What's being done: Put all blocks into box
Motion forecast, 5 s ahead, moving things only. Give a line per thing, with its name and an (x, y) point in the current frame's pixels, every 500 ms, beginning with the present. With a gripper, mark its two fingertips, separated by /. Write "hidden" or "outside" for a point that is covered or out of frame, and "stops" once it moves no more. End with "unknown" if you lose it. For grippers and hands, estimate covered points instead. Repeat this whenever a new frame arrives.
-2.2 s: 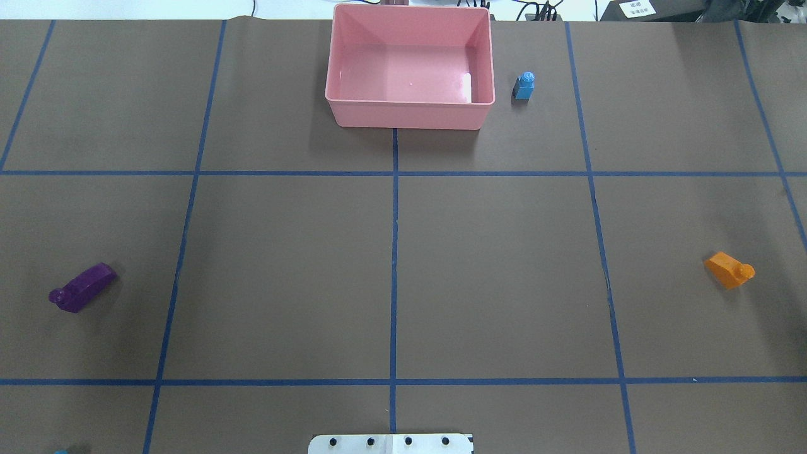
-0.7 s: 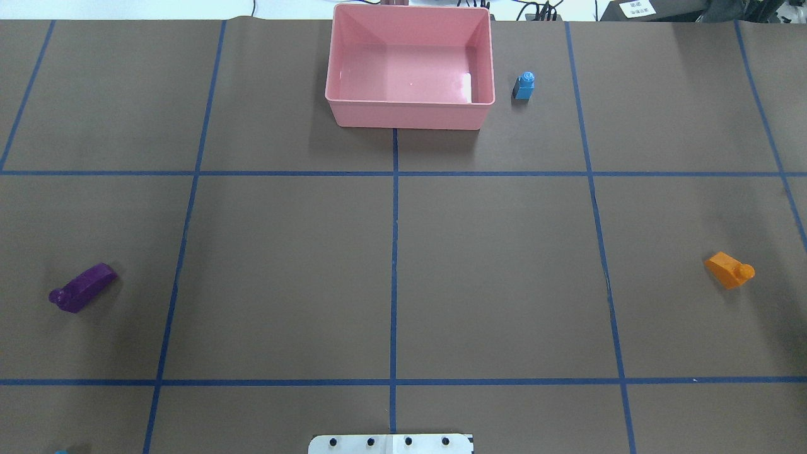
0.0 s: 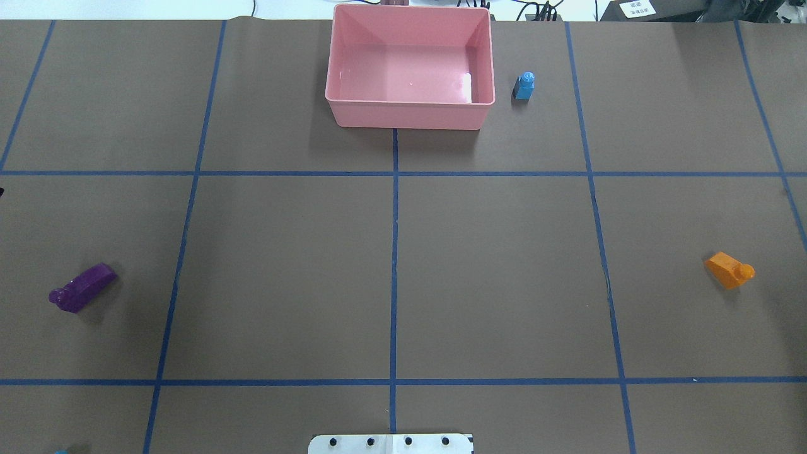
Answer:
green block: hidden hidden hidden hidden hidden hidden hidden hidden (609, 48) (546, 43) (472, 37)
robot's left gripper: outside outside/(13, 194) outside/(26, 195) outside/(33, 195) (12, 196)/(51, 207) (42, 230)/(79, 247) (52, 237)/(85, 269) (52, 249)/(81, 283) (61, 266)/(88, 298) (68, 281)/(91, 310) (89, 292)/(98, 304)
robot's right gripper: outside outside outside outside outside outside outside (745, 122)/(762, 126) (613, 49)/(631, 55) (527, 18)/(545, 24) (461, 34)/(477, 40)

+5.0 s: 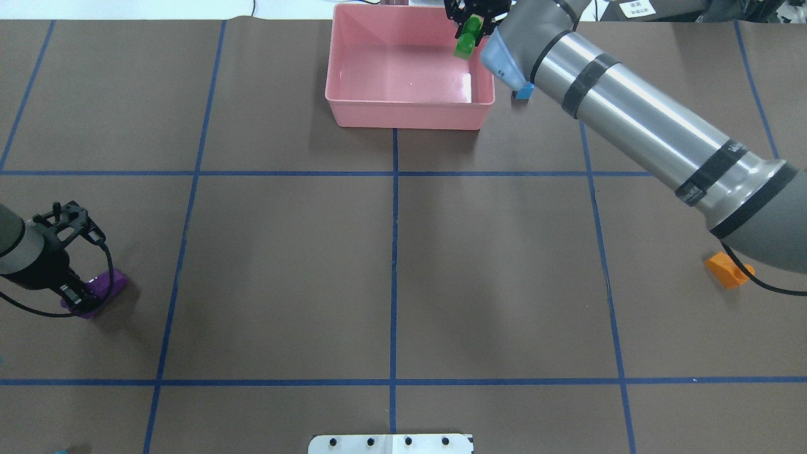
purple block: (97, 293) (152, 246) (254, 137) (315, 76) (377, 72) (386, 76) stops
green block: (468, 37) (441, 85) (444, 98) stops
orange block: (729, 270) hidden (729, 270) (729, 270) (729, 270) (729, 270) (729, 270) (723, 272) (670, 219) (595, 139) (521, 60)
robot's left gripper: (90, 292)/(100, 303) (158, 234)/(171, 242) (249, 137)/(265, 141) (323, 47)/(340, 47) (349, 27)/(375, 26) (356, 25)/(403, 20) (340, 44)/(388, 39) (301, 78)/(348, 74) (217, 185)/(260, 196) (137, 313)/(177, 338) (82, 378)/(119, 410)
robot's right gripper: (459, 36)/(475, 43) (425, 62)/(450, 73) (457, 49)/(498, 68) (583, 66)/(624, 82) (681, 152)/(723, 160) (723, 214)/(764, 214) (701, 265)/(736, 254) (717, 282)/(740, 270) (694, 255)/(706, 250) (602, 130)/(618, 129) (500, 39)/(517, 40)

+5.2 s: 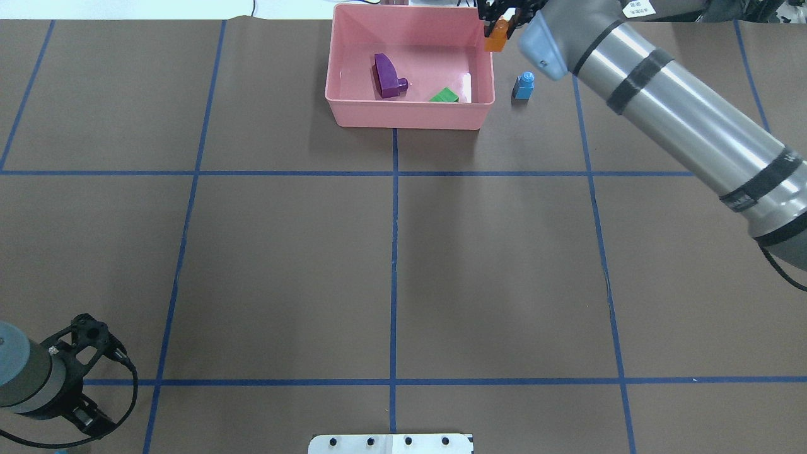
orange block: (497, 34) (455, 59) (418, 81) stops
long blue block: hidden hidden hidden hidden (88, 427) (194, 272) (305, 111) (358, 41) (370, 41) (361, 65) (357, 71)
small blue block: (525, 86) (525, 86) (525, 86) hidden hidden (525, 86) (525, 86) (525, 86) (525, 86) (530, 78) (520, 36)
robot's left gripper: (67, 393)/(104, 426) (45, 444)/outside outside outside (85, 426)/(102, 437) (200, 234)/(218, 241) (306, 65)/(324, 67) (344, 10)/(362, 10) (353, 10)/(376, 10) outside outside
robot's right gripper: (473, 35)/(490, 37) (426, 57)/(442, 60) (410, 61)/(441, 66) (402, 54)/(446, 62) (445, 27)/(489, 38) (531, 41)/(573, 52) (536, 53)/(577, 61) (513, 62)/(552, 73) (503, 79)/(541, 87) (518, 80)/(534, 84) (512, 22)/(527, 26)

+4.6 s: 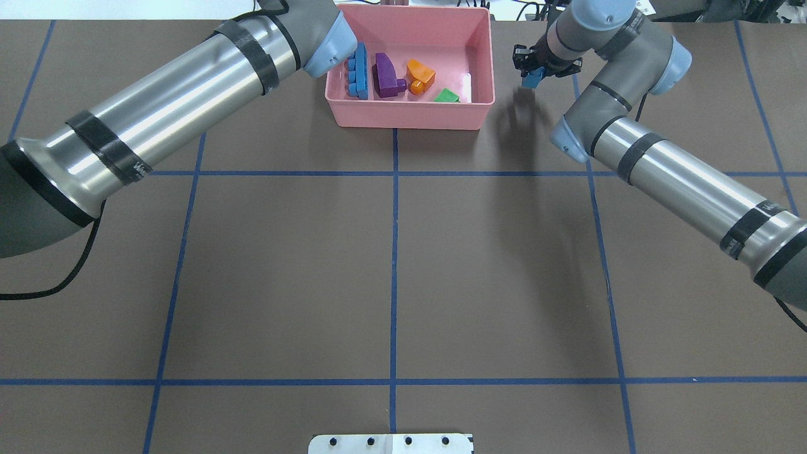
small blue block: (532, 76) (507, 31) (456, 36) (410, 86) (398, 98) stops
robot's left gripper: outside outside/(257, 7) (13, 21)/(63, 37) outside outside outside outside outside outside outside outside
robot's right gripper: (522, 72)/(537, 75) (499, 11)/(515, 15) (435, 40)/(452, 45) (428, 66)/(470, 76) (565, 96)/(614, 102) (777, 138)/outside outside outside outside outside outside

